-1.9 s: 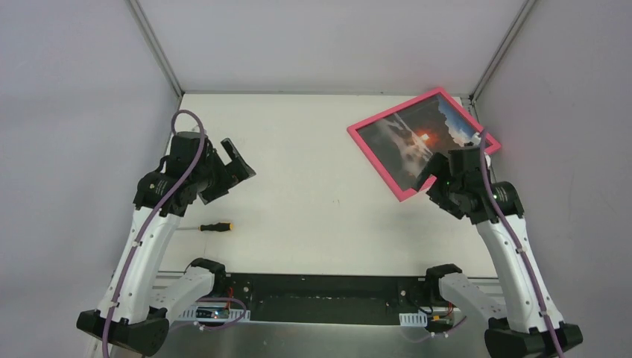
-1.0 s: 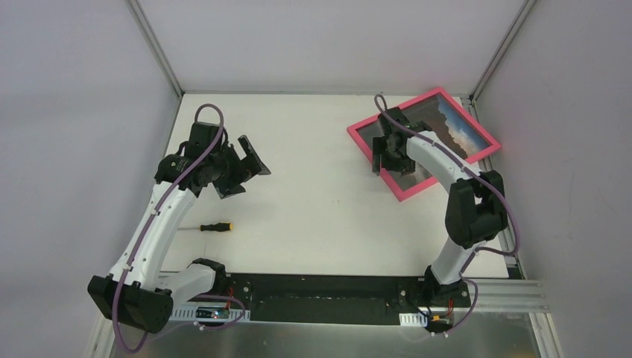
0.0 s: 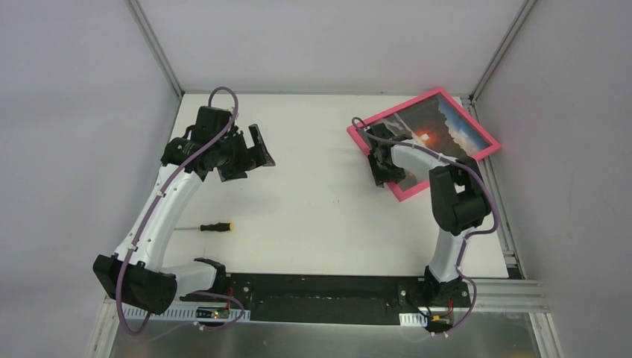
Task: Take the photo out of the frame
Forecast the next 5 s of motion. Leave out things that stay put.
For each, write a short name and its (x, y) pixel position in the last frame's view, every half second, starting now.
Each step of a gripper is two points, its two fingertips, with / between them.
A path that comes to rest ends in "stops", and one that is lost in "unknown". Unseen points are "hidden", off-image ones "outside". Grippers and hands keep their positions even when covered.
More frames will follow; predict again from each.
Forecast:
pink picture frame: (423, 140) (420, 146) (373, 176) (353, 189) (353, 189) (353, 189) (353, 189) (350, 183) stops
robot's left gripper: (246, 174)/(274, 162) (246, 173)/(273, 162) (247, 195)/(271, 180) (260, 212)/(281, 195) (299, 209)/(326, 200) (319, 205)/(348, 207) (319, 201)/(348, 211) (335, 207)/(361, 223) (343, 217)/(368, 239) (336, 213)/(361, 235) (333, 205)/(354, 232)
robot's right gripper: (383, 185)/(395, 182) (377, 189)/(383, 186) (343, 232)/(347, 228) (332, 242)/(359, 234) (392, 208)/(407, 229) (392, 210)/(403, 226) (391, 211)/(396, 219) (390, 213)/(390, 214) (391, 209)/(395, 217) (385, 208)/(394, 223) (382, 208)/(387, 214)

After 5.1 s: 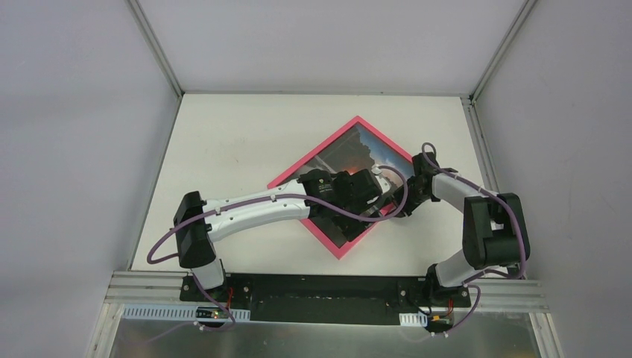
pink picture frame: (349, 182) (352, 184) (354, 184) (355, 182) (355, 180) (355, 179) (356, 175) (361, 169) (361, 155) (335, 143) (298, 131)
robot's left gripper: (333, 204)/(353, 231) (338, 212)/(359, 237) (348, 217)/(365, 245) (347, 212)/(357, 238) (350, 219)/(354, 230) (350, 217)/(353, 228) (352, 211)/(354, 217) (359, 191)/(361, 197) (357, 160)/(362, 166) (310, 124)/(317, 126) (276, 123)/(283, 123)
robot's right gripper: (382, 208)/(386, 214) (387, 212)/(390, 216) (389, 213)/(391, 217) (387, 213)/(389, 217) (385, 213)/(388, 217) (384, 209)/(388, 216) (394, 175)/(408, 196) (422, 147)/(436, 172) (426, 166)/(443, 191) (419, 174)/(437, 199) (408, 164)/(426, 189)

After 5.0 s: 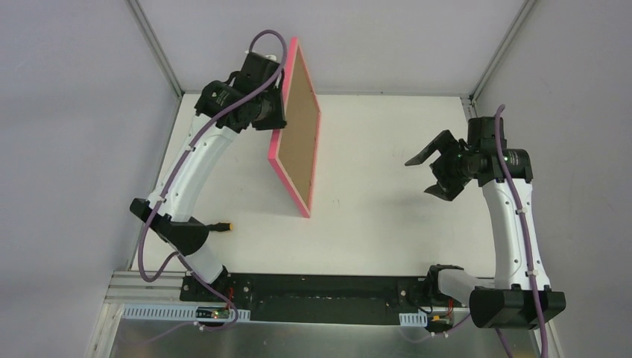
pink picture frame: (295, 130) (289, 136) (303, 148) (330, 161) (348, 167) stops
robot's left gripper: (275, 123)/(281, 123) (251, 137)/(256, 135) (260, 164)/(265, 161) (282, 183)/(288, 182) (300, 184)/(305, 185) (300, 181)/(303, 182) (293, 180)/(304, 182) (291, 187)/(302, 185) (292, 191)/(303, 190) stops
robot's right gripper: (408, 164)/(426, 189) (403, 162)/(422, 187) (399, 168)/(419, 192) (396, 172)/(417, 196) (396, 182)/(417, 206) (381, 192)/(406, 211) (356, 201)/(380, 210) (337, 196)/(350, 200) (331, 204)/(340, 203) stops

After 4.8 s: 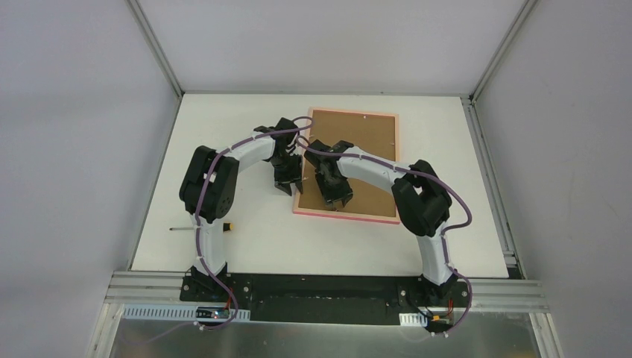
black and yellow screwdriver: (203, 227) (203, 227) (203, 227) (203, 227) (212, 211) (238, 197) (300, 199) (324, 200) (330, 199) (331, 197) (334, 195)
robot's left gripper: (292, 193)/(302, 192) (290, 193)/(306, 191) (241, 183)/(261, 169) (208, 234)/(221, 210) (219, 237)/(220, 232) (256, 195)/(258, 191) (315, 205)/(317, 199) (339, 202)/(341, 196) (343, 205)/(344, 199) stops
robot's right gripper: (333, 208)/(343, 204) (331, 208)/(347, 203) (312, 186)/(340, 182) (320, 191)/(348, 190) (325, 189)/(354, 188) (346, 192)/(375, 196) (328, 204)/(351, 212) (339, 203)/(352, 212) (346, 193)/(356, 202) (344, 200)/(352, 205) (343, 199)/(348, 202)

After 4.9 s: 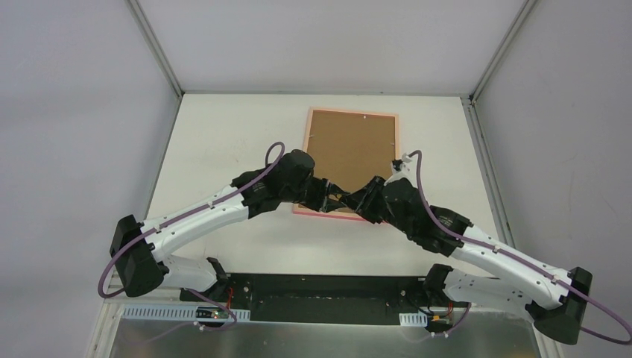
black and yellow screwdriver: (333, 195) (342, 199) (358, 209) (360, 206) (349, 198) stops
robot's left gripper: (346, 202)/(348, 195) (346, 213)/(355, 186) (298, 192)/(318, 179) (295, 188)/(316, 189) (278, 193)/(297, 189) (288, 197)/(301, 196) (293, 200)/(302, 200) stops
robot's right gripper: (343, 199)/(347, 202) (348, 203)/(354, 205) (366, 214)/(373, 216) (369, 205)/(376, 208) (349, 197)/(358, 198) (344, 192)/(352, 192) (346, 197)/(355, 197) stops

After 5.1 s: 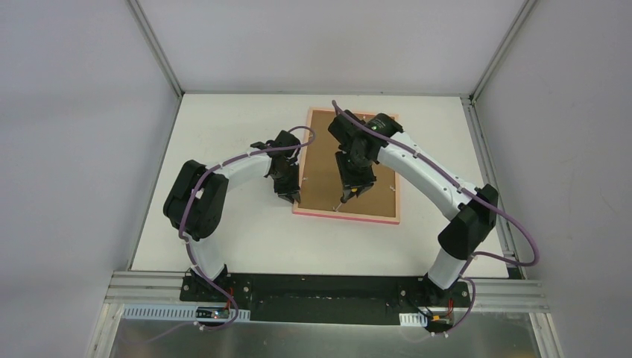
pink picture frame: (350, 165) (350, 165) (343, 165) (324, 166) (324, 166) (334, 166) stops
black and yellow screwdriver: (348, 196) (357, 193) (375, 184) (389, 182) (375, 175) (382, 171) (387, 170) (387, 172) (386, 175) (386, 179) (385, 183)
robot's left gripper: (295, 201)/(299, 200) (295, 201)/(299, 200) (292, 201)/(296, 200) (266, 198)/(271, 198) (267, 200)/(279, 198) (288, 216)/(300, 213) (279, 185)/(294, 177) (278, 173)/(290, 168) stops
robot's right gripper: (348, 195)/(357, 194) (352, 194)/(360, 192) (386, 180)/(395, 180) (389, 182)/(397, 182) (374, 173)/(382, 174) (381, 169)/(389, 170) (387, 166)/(395, 168) (386, 167)/(394, 169) (385, 175)/(393, 177) (385, 180)/(393, 182) (383, 185)/(391, 188)

